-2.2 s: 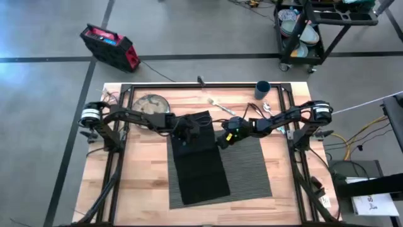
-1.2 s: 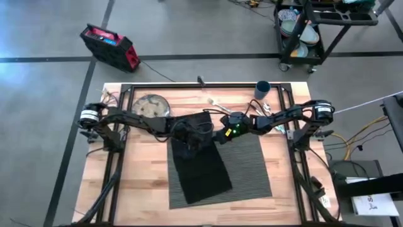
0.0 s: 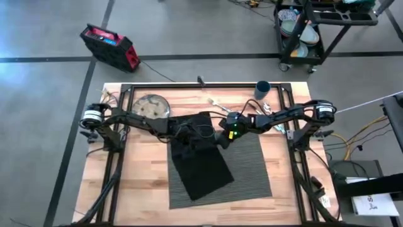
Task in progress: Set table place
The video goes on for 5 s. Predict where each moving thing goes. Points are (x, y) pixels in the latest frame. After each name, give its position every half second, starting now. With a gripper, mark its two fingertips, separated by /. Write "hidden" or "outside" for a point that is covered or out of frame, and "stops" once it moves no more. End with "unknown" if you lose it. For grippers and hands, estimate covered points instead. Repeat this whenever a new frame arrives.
black cloth napkin: (198, 155) (198, 155) (198, 155) (198, 155) (198, 152) (212, 151) (216, 146) (219, 140) (219, 133) (235, 137) (222, 138)
left gripper: (191, 149)/(193, 149) (187, 146)/(190, 145) (182, 141)/(183, 139) (181, 142)/(182, 140) (180, 143)/(183, 139) (179, 142)/(182, 137) (186, 140)/(187, 136) (191, 139)/(192, 135) stops
right gripper: (213, 139)/(216, 144) (212, 142)/(215, 148) (210, 144)/(215, 152) (208, 144)/(212, 150) (209, 144)/(211, 146) (219, 131)/(220, 132) (224, 134)/(226, 136) (225, 135)/(226, 137) (217, 132)/(218, 134) (229, 129)/(230, 131) (231, 129)/(232, 131)

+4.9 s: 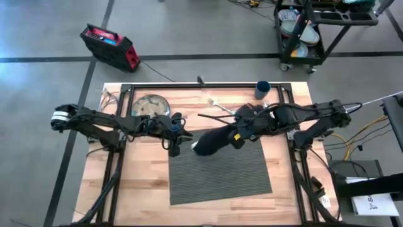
black cloth napkin: (217, 139) (239, 132) (215, 148) (237, 131) (231, 137) (224, 151) (219, 161) (214, 161) (211, 161) (206, 160) (206, 160)
left gripper: (192, 139)/(193, 135) (192, 137)/(193, 133) (193, 137)/(193, 133) (191, 137)/(192, 133) (188, 140)/(189, 135) (184, 144)/(185, 140) (182, 148)/(183, 144) (177, 149)/(179, 145) (177, 149)/(178, 145) (178, 148)/(180, 145) (186, 147)/(189, 143)
right gripper: (231, 129)/(232, 131) (229, 129)/(230, 131) (215, 136)/(216, 137) (237, 122)/(238, 124) (220, 136)/(221, 138) (206, 152)/(207, 154) (199, 160)/(200, 162) (193, 158)/(195, 160) (189, 159)/(191, 161) (184, 149)/(188, 153) (198, 125)/(201, 130)

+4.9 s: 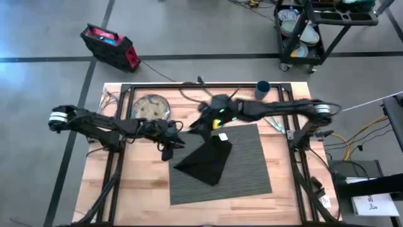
black cloth napkin: (206, 160) (206, 160) (206, 160) (206, 160) (206, 160) (206, 158) (206, 154) stops
left gripper: (184, 147)/(185, 143) (196, 147)/(203, 144) (205, 164)/(215, 159) (206, 166)/(215, 160) (207, 169)/(215, 160) (207, 167)/(214, 158) (209, 161)/(214, 153) (210, 156)/(215, 149) (211, 153)/(215, 146) stops
right gripper: (189, 127)/(192, 131) (236, 118)/(237, 124) (242, 135)/(244, 141) stops

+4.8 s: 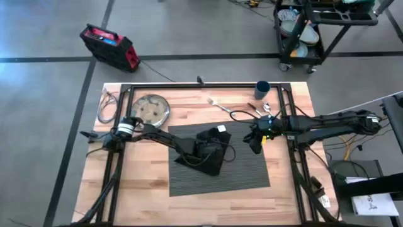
black cloth napkin: (206, 153) (206, 151) (206, 151) (206, 151) (206, 151) (206, 152) (206, 152) (207, 152) (207, 152) (210, 148) (215, 148)
left gripper: (211, 152)/(215, 144) (212, 149)/(215, 143) (213, 147)/(216, 141) (214, 145)/(217, 140) (215, 145)/(217, 140) (215, 144)/(216, 140) (214, 143)/(216, 140) (214, 142)/(215, 140) (213, 137)/(214, 135) (219, 130)/(220, 128) (225, 131)/(226, 129)
right gripper: (243, 136)/(244, 141) (243, 136)/(244, 141) (243, 136)/(244, 141) (243, 136)/(244, 141) (243, 136)/(244, 141) (243, 136)/(244, 141) (243, 136)/(244, 141) (243, 136)/(244, 141) (243, 136)/(244, 141) (243, 136)/(243, 141) (241, 128)/(242, 133)

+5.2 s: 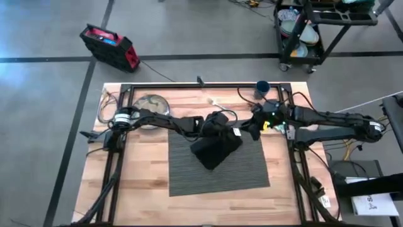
black cloth napkin: (217, 148) (220, 148) (225, 151) (228, 153) stops
left gripper: (227, 132)/(229, 130) (231, 136)/(233, 134) (239, 146)/(241, 144) (242, 151)/(244, 149) (240, 151)/(244, 150) (234, 150)/(240, 148) (219, 146)/(227, 144) (206, 145)/(214, 143) (205, 147)/(211, 144) (199, 151)/(206, 147) (194, 154)/(201, 150)
right gripper: (241, 124)/(241, 129) (241, 124)/(241, 129) (242, 122)/(243, 127) (241, 120)/(241, 125) (241, 124)/(242, 129) (243, 131)/(245, 135) (247, 140)/(249, 146) (249, 150)/(251, 157) (243, 157)/(246, 164) (240, 157)/(243, 164) (241, 156)/(243, 161)

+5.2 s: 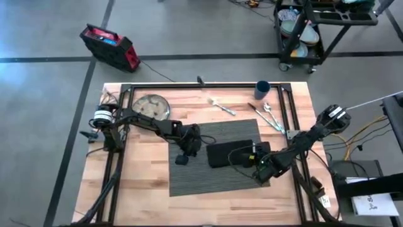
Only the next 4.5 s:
left gripper: (192, 155)/(199, 151) (192, 156)/(199, 152) (191, 157)/(198, 153) (199, 153)/(206, 149) (215, 143)/(222, 139) (213, 138)/(221, 135) (207, 139)/(213, 133) (205, 142)/(209, 131) (205, 145)/(209, 134) (205, 146)/(208, 135)
right gripper: (242, 155)/(244, 159) (240, 149)/(242, 153) (237, 143)/(239, 146) (240, 137)/(242, 143) (245, 135)/(248, 143) (247, 135)/(249, 143) (246, 137)/(248, 144) (244, 139)/(246, 146) stops

